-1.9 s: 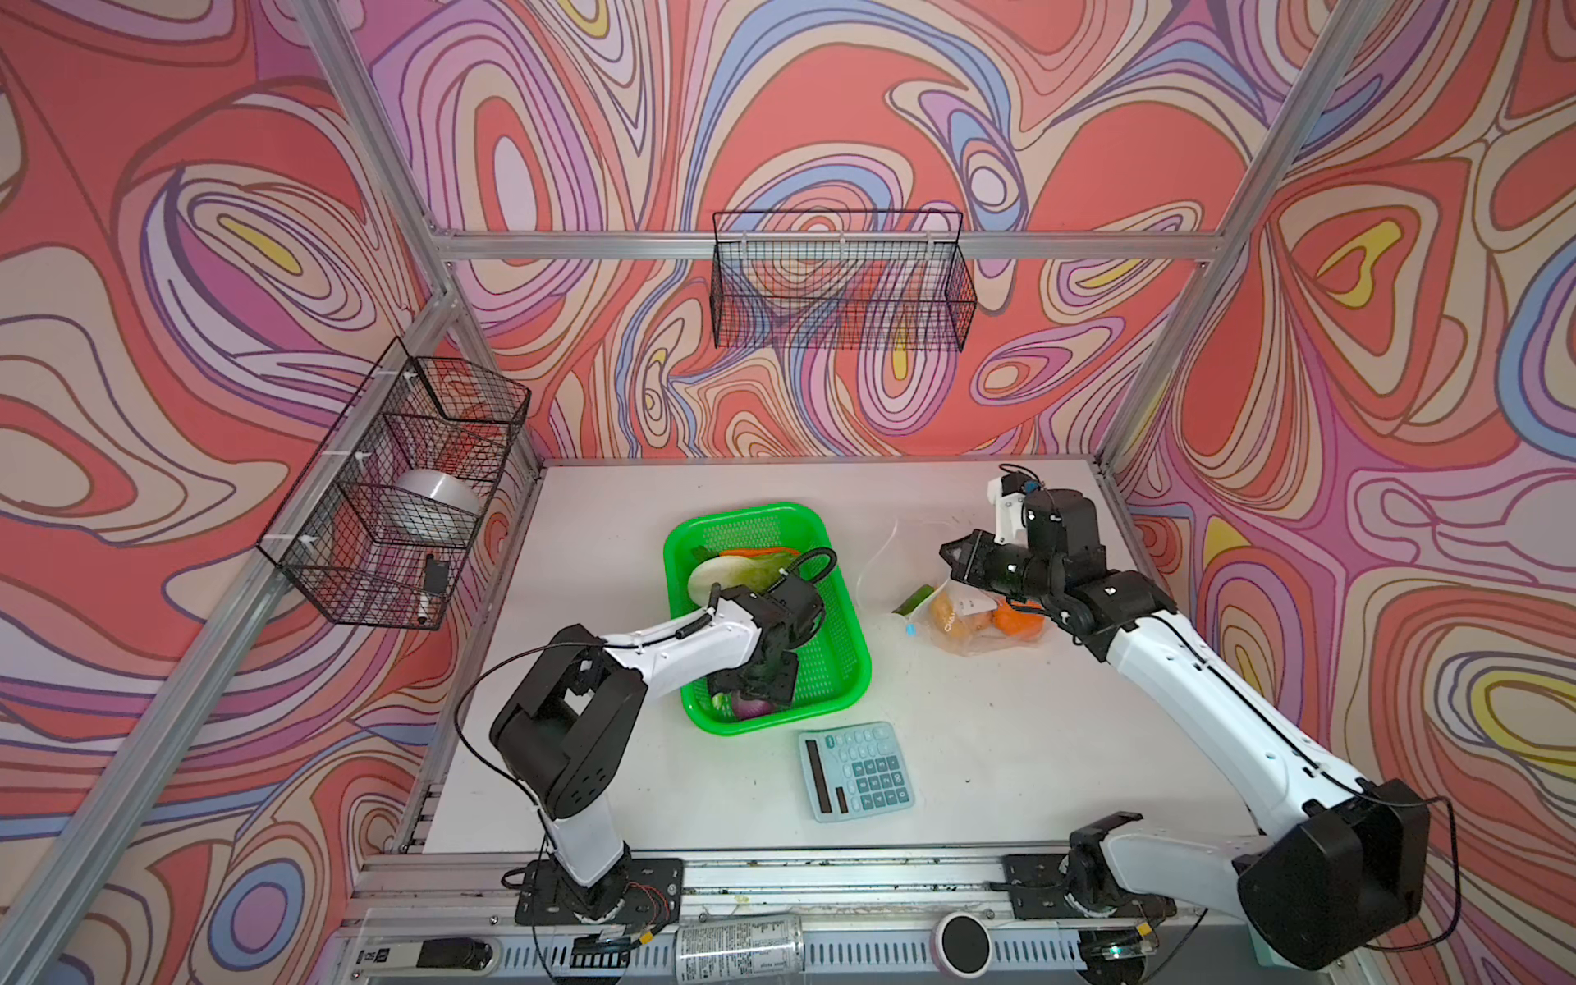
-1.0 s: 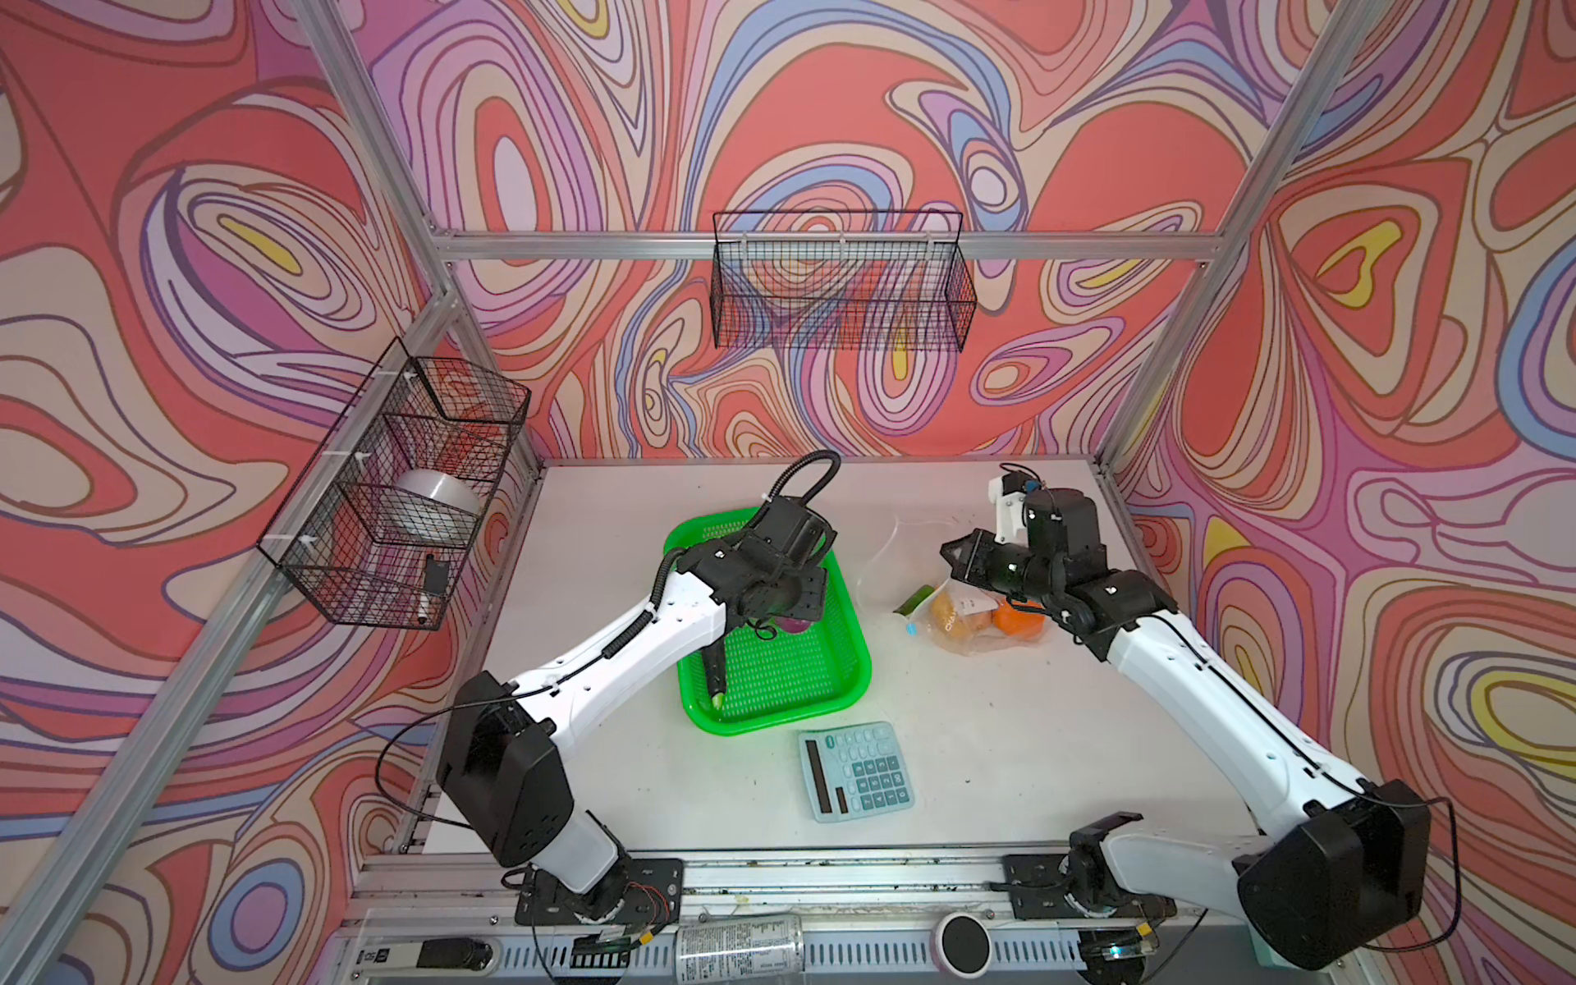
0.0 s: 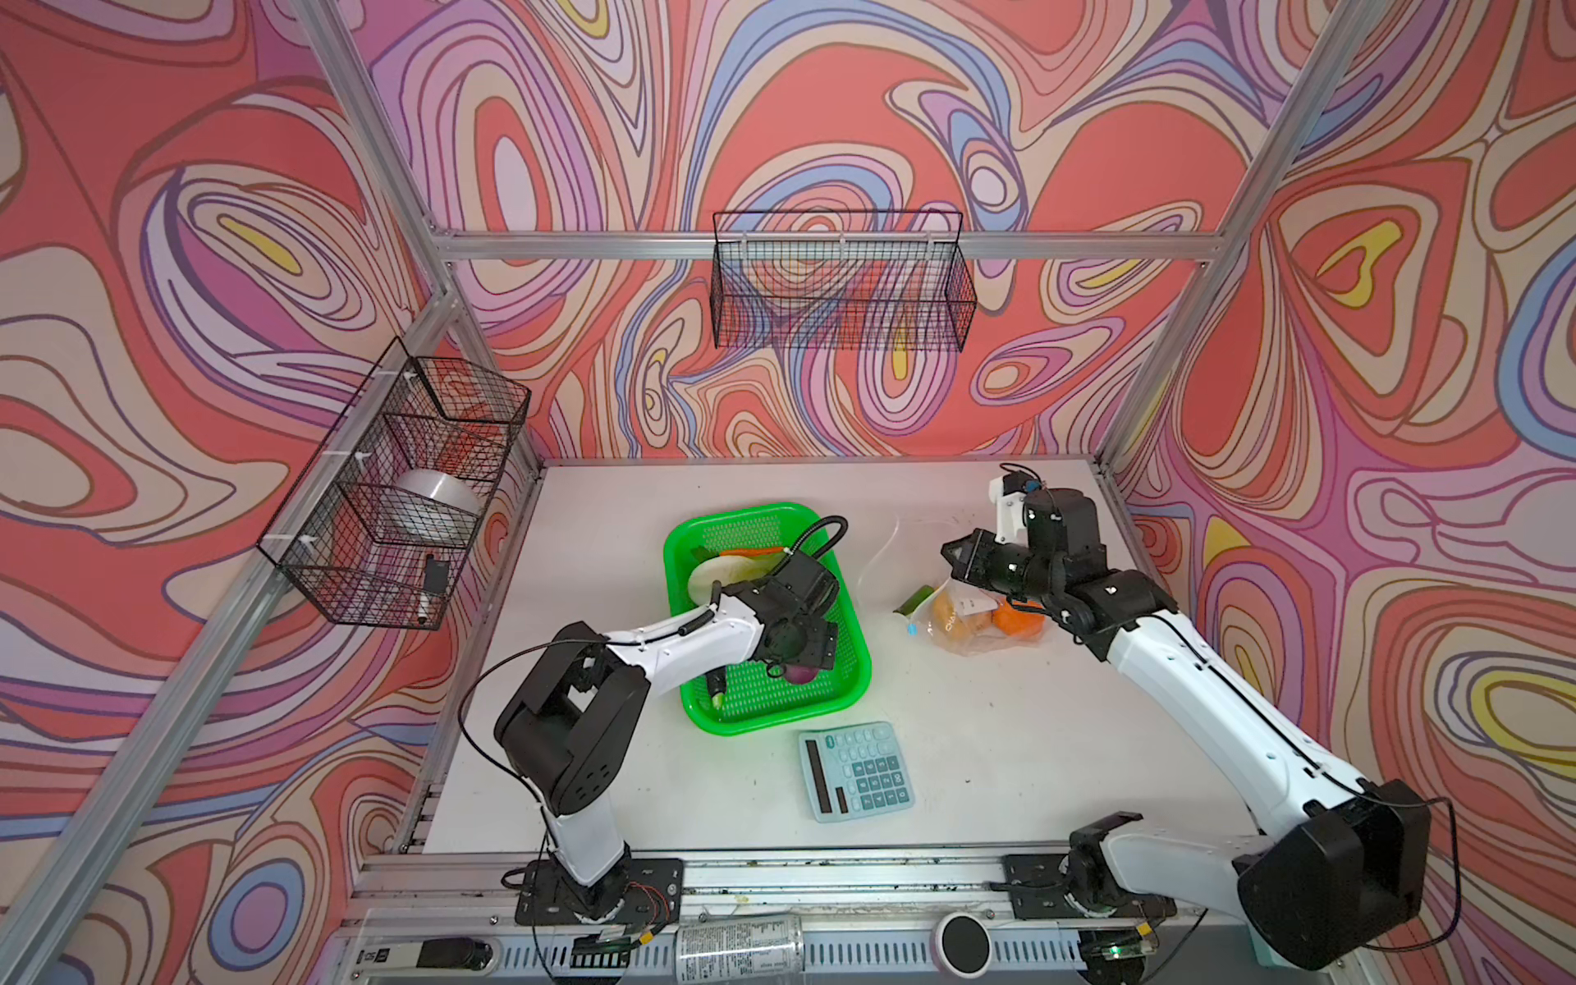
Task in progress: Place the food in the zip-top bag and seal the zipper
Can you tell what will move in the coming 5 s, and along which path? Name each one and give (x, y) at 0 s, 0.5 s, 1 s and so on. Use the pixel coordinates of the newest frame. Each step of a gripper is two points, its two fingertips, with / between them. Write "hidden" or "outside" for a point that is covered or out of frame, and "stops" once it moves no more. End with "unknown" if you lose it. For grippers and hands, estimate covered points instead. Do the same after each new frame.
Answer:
purple onion: (800, 665) (810, 667) (827, 667) (829, 638) (830, 608) (869, 549) (906, 559) (946, 618) stops
robot's left gripper: (777, 644)/(827, 651) (778, 643)/(837, 648) (785, 673)/(841, 678) (796, 661)/(835, 667) (801, 605)/(845, 612) (855, 550)/(898, 558) (898, 564)/(936, 568) (889, 562)/(943, 567) (832, 535)/(894, 544) (715, 617)/(776, 625) (708, 644)/(758, 646)

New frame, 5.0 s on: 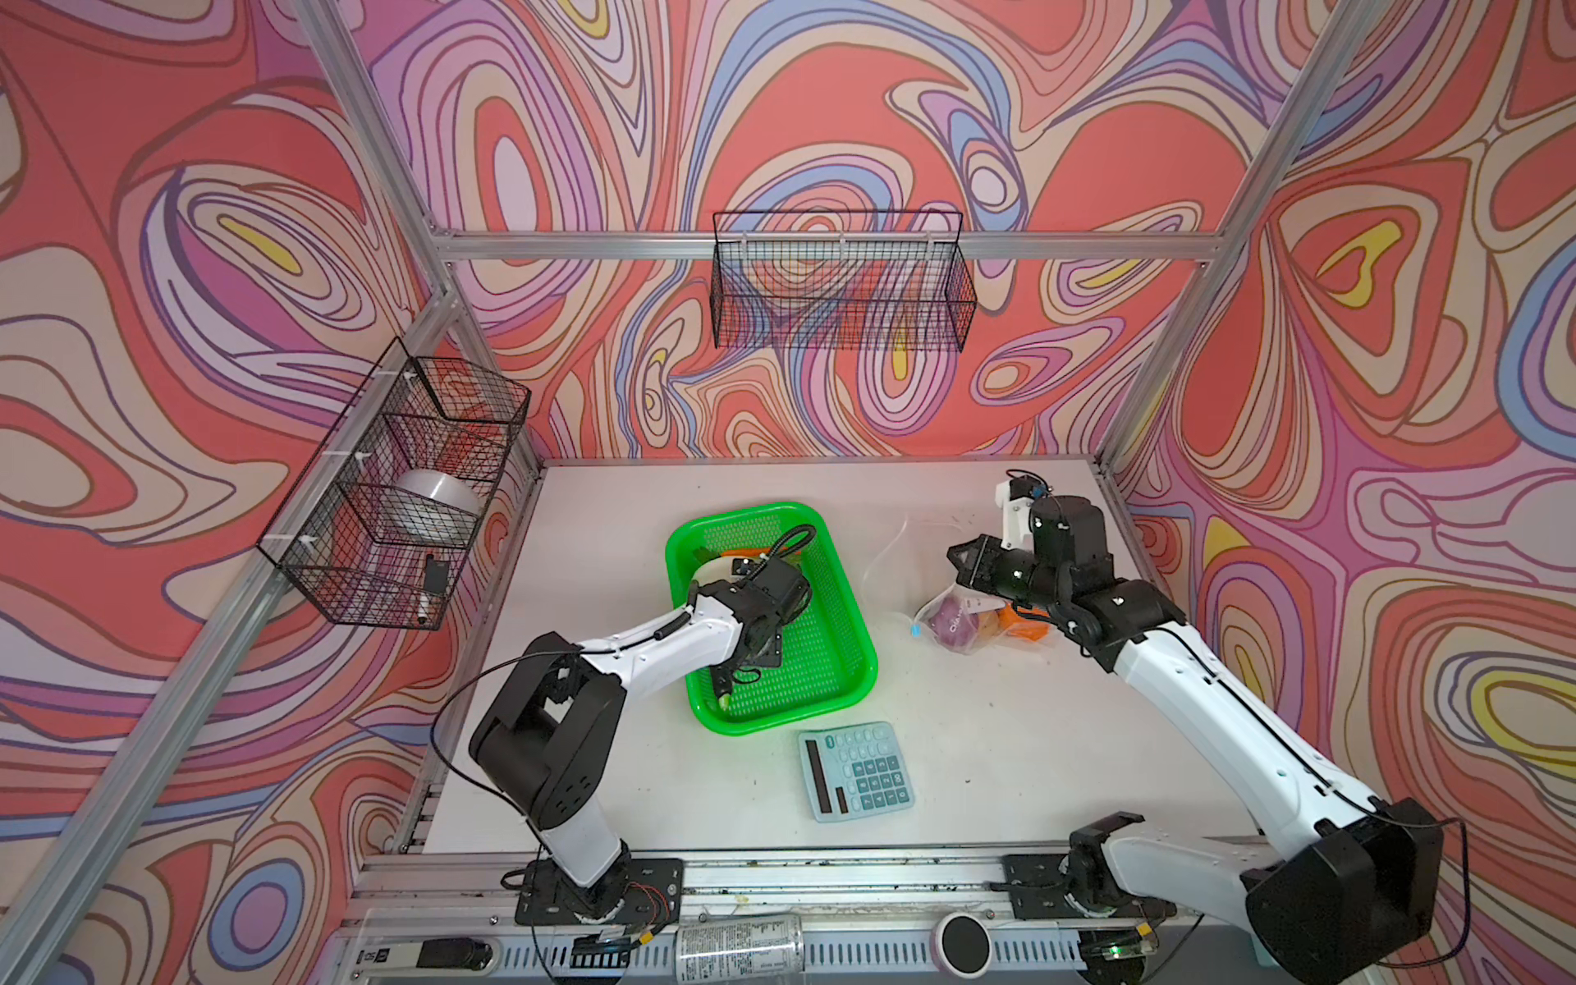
dark eggplant: (721, 667) (749, 648) (749, 640) (743, 644) (739, 633) (771, 568) (826, 558) (885, 573) (912, 574) (917, 567) (921, 564)
robot's left gripper: (708, 644)/(758, 646) (715, 650)/(762, 649) (727, 644)/(759, 643) (726, 644)/(744, 644) (712, 640)/(732, 640) (750, 579)/(770, 576) (889, 547)/(906, 551) (900, 578)/(915, 584) (895, 602)/(911, 608) (913, 571)/(929, 575) (910, 574)/(934, 578)

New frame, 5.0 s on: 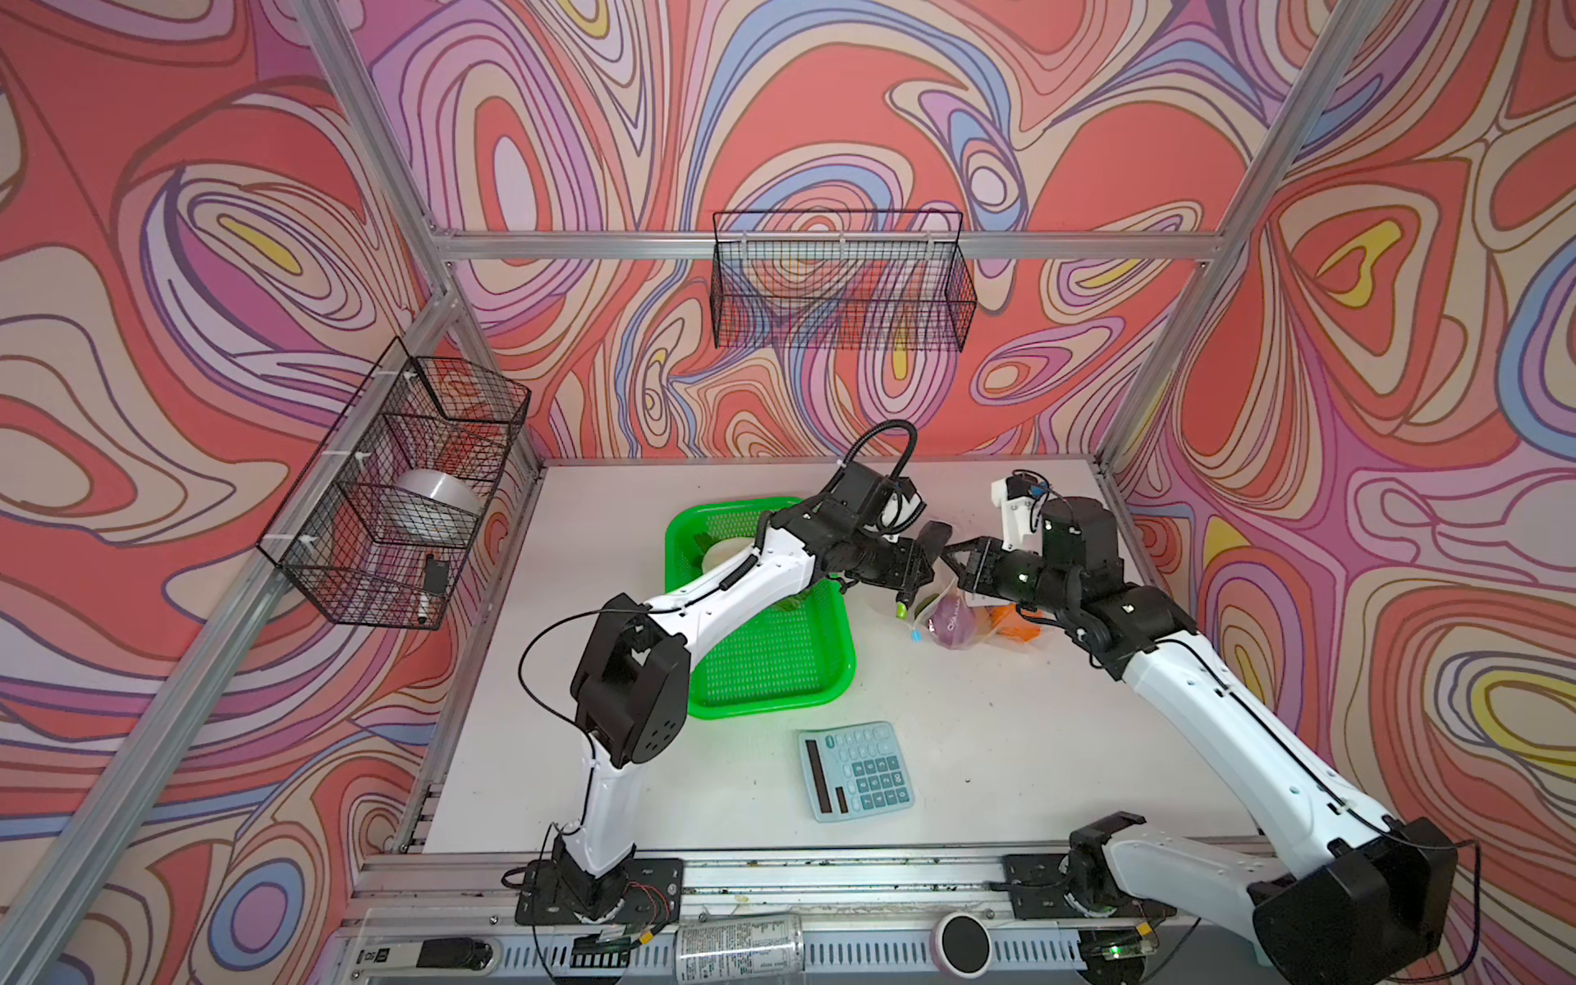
purple onion: (953, 625) (950, 625) (960, 616) (929, 619) stops
dark eggplant: (921, 564) (928, 579) (933, 574) (937, 586) (938, 592) stops
green and white cabbage: (759, 569) (759, 569) (761, 574) (761, 574) (756, 592) (749, 623) stops
orange fruit: (1015, 621) (1015, 621) (1017, 618) (980, 634) stops
robot's left gripper: (910, 574)/(934, 578) (875, 566)/(926, 576) (773, 526)/(827, 528) (781, 524)/(829, 526) (774, 556)/(818, 556) (756, 581)/(802, 578) (769, 521)/(807, 539) (750, 539)/(778, 569) (749, 541)/(772, 570) (742, 535)/(769, 567) (752, 550)/(764, 562)
robot's right gripper: (943, 552)/(943, 552) (949, 551)/(949, 551) (958, 534)/(959, 535) (979, 510)/(980, 511) stops

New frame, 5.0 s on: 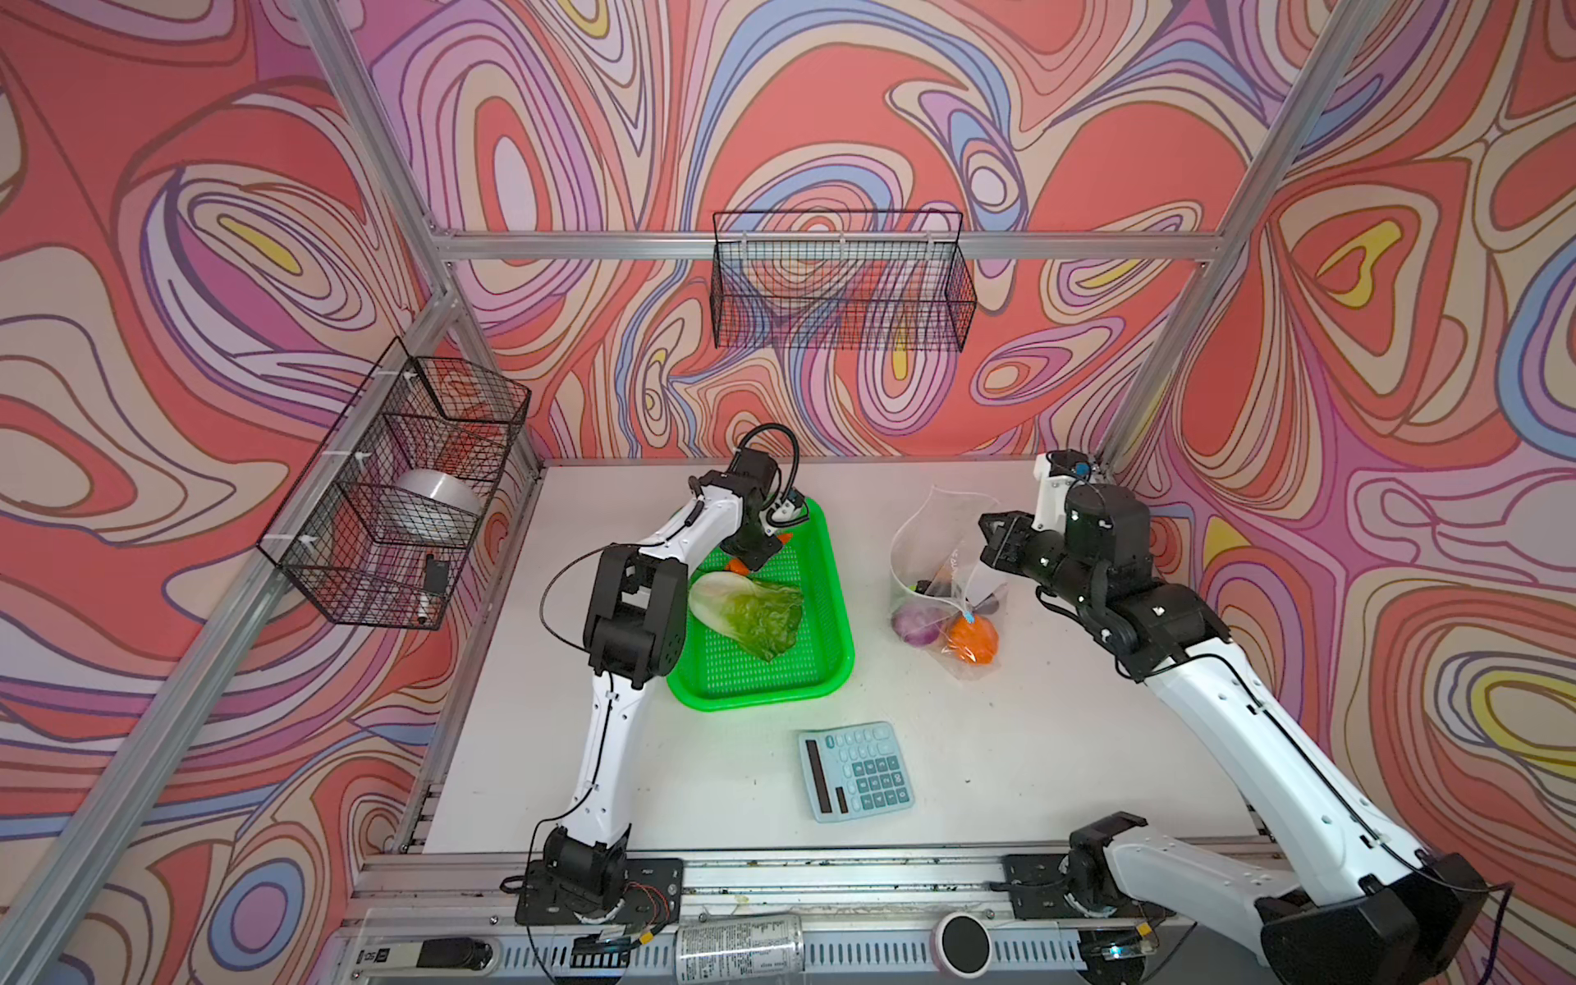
orange carrot: (756, 552) (754, 536) (770, 483) (870, 448) (900, 471) (925, 497) (948, 523) (948, 540) (942, 555) stops
robot's left gripper: (752, 551)/(763, 562) (752, 534)/(760, 540) (763, 484)/(774, 489) (874, 438)/(882, 439) (957, 486)/(965, 486) (950, 506)/(961, 509) (948, 522)/(960, 527) (933, 546)/(971, 565) (895, 515)/(959, 545) (889, 538)/(923, 549) (908, 546)/(909, 547)

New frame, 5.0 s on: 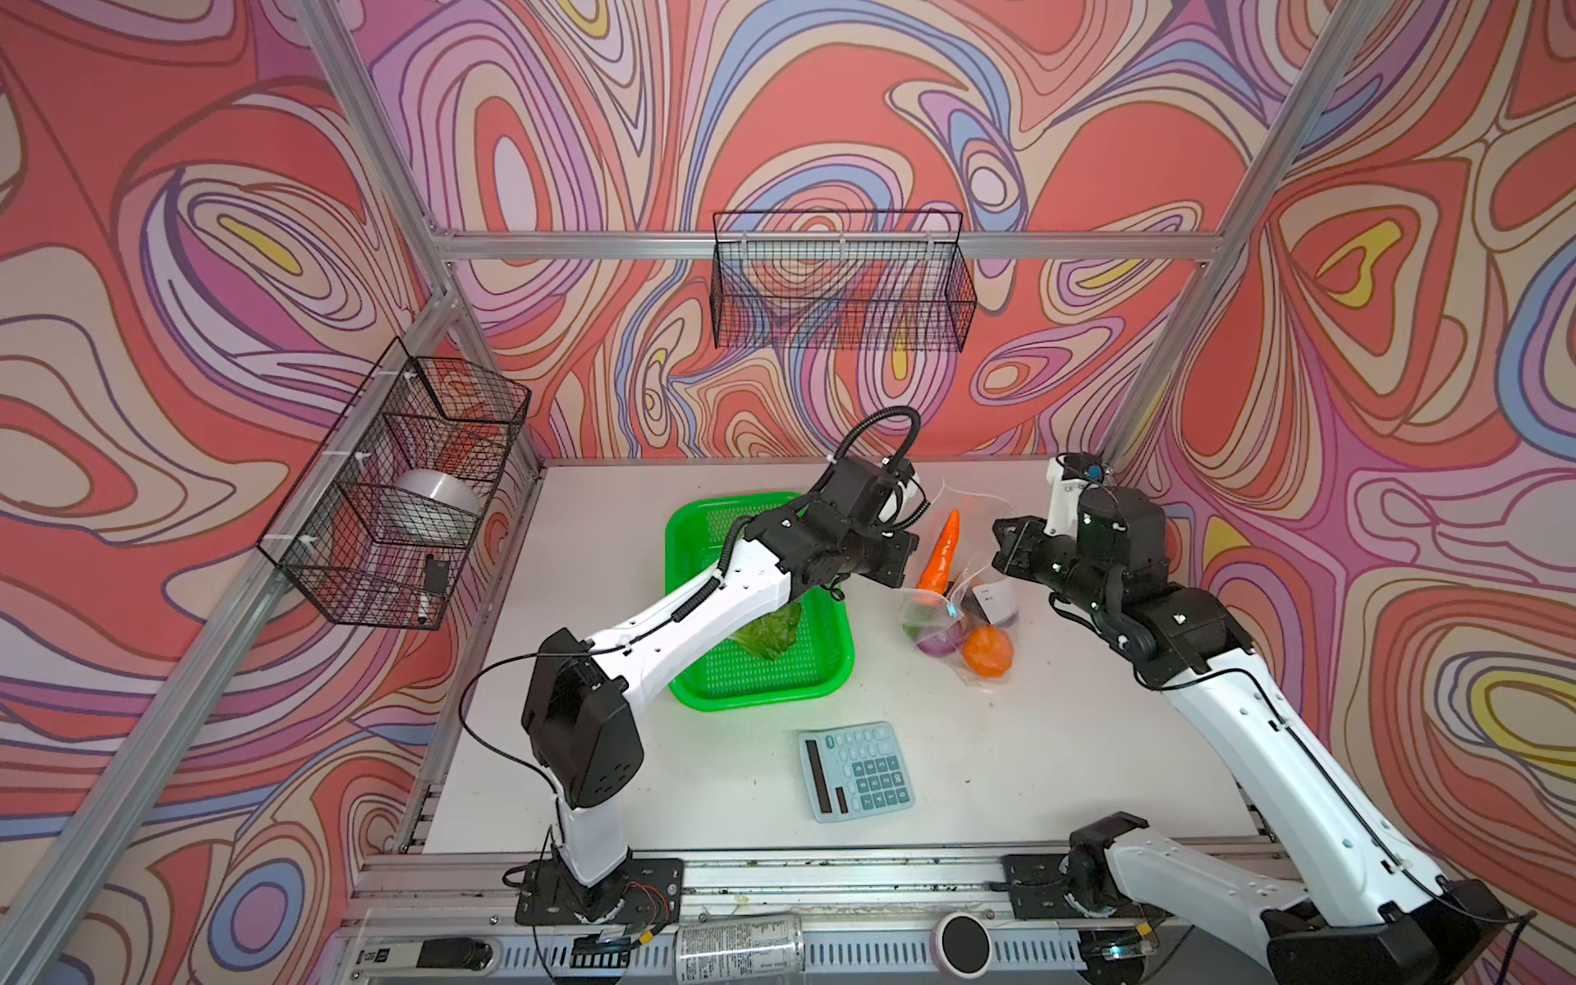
purple onion: (938, 633) (922, 614) (915, 607) (934, 621) (955, 633) stops
orange carrot: (938, 561) (928, 574) (922, 580) (939, 590) (958, 598) (950, 598) stops
clear zip-top bag: (960, 589) (945, 566) (935, 552) (942, 563) (950, 576) stops
orange fruit: (988, 653) (945, 637) (922, 627) (958, 630) (997, 635) stops
robot's left gripper: (907, 552)/(908, 552) (915, 512)/(917, 512) (905, 509)/(907, 509) (880, 522)/(883, 524) (790, 500)/(855, 518) (713, 550)/(776, 568) (702, 588)/(752, 545) (718, 624)/(748, 574) (721, 634)/(750, 585) (721, 642)/(752, 596) (719, 620)/(742, 589)

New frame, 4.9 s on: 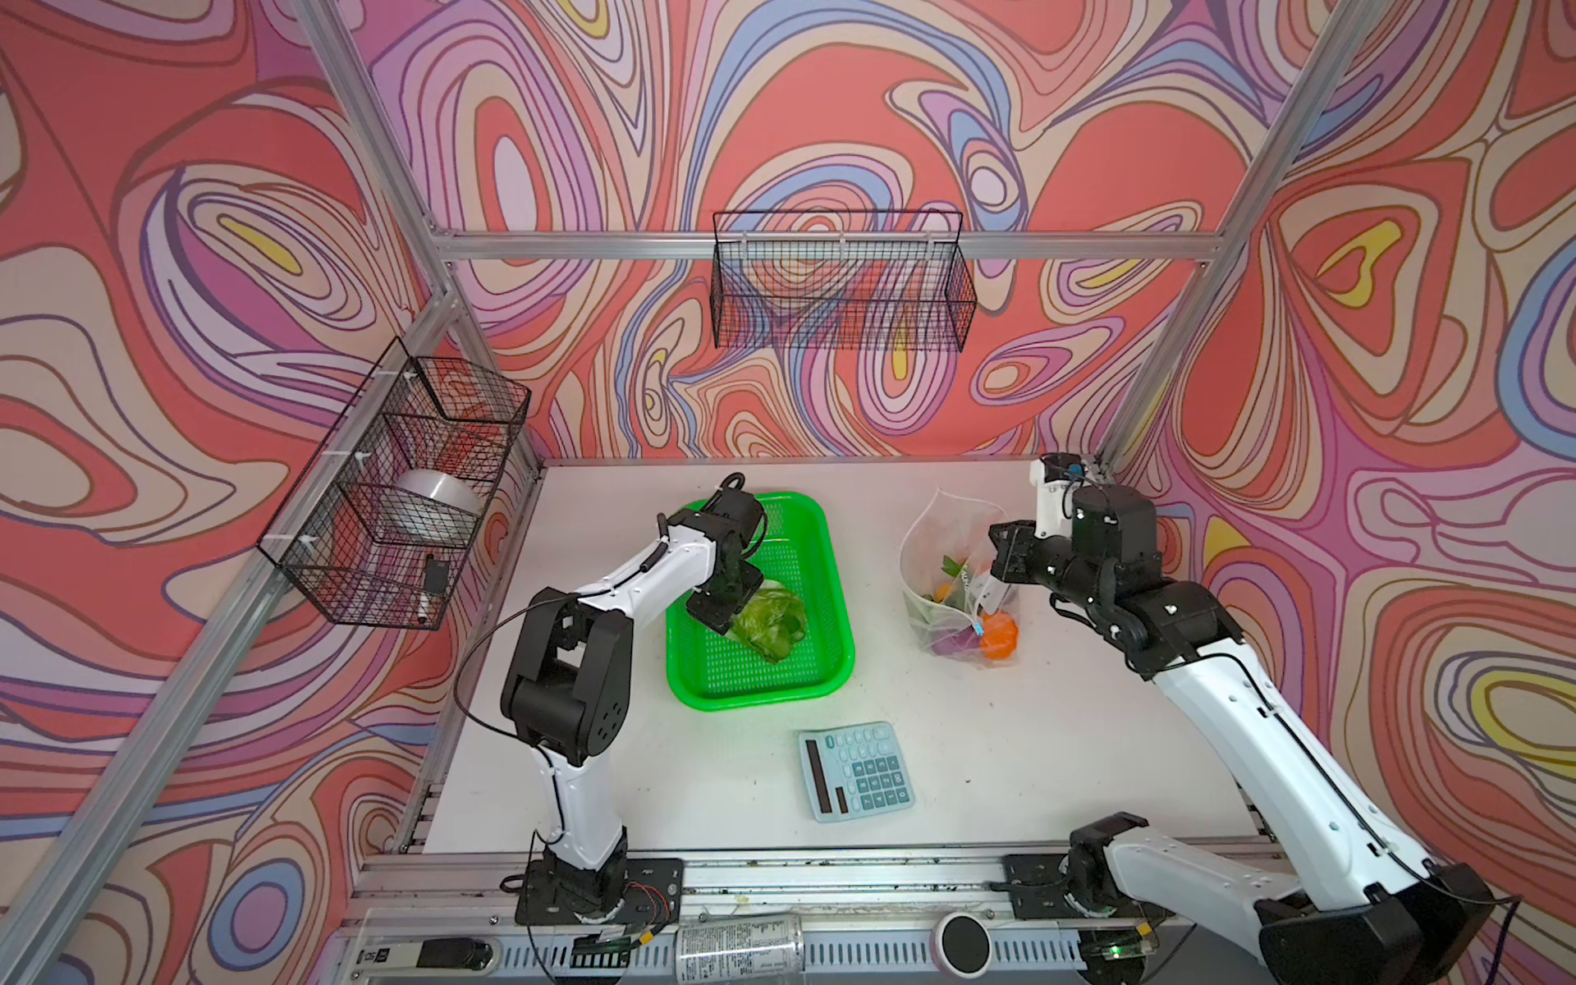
purple onion: (950, 635) (950, 635) (950, 635) (950, 635) (949, 638) (936, 639) (915, 638) (918, 635) stops
green and white cabbage: (756, 611) (799, 567) (842, 523) (886, 483) (905, 501) (919, 510) (926, 513) (937, 531) (942, 544) (943, 552) (938, 539)
orange fruit: (997, 635) (997, 635) (997, 635) (997, 635) (994, 641) (977, 652) (950, 665) stops
robot's left gripper: (721, 626)/(743, 596) (716, 558)/(735, 528) (795, 501)/(819, 479) (859, 474)/(884, 454) (893, 490)/(923, 476) (896, 496)/(931, 489) (896, 479)/(931, 469) (904, 494)/(940, 487) (905, 488)/(940, 477) (903, 515)/(934, 501) (902, 510)/(929, 492)
robot's right gripper: (993, 530)/(993, 530) (993, 530)/(993, 530) (989, 529)/(989, 529) (984, 525)/(984, 525) (981, 526)/(982, 526) (978, 521)/(978, 521) stops

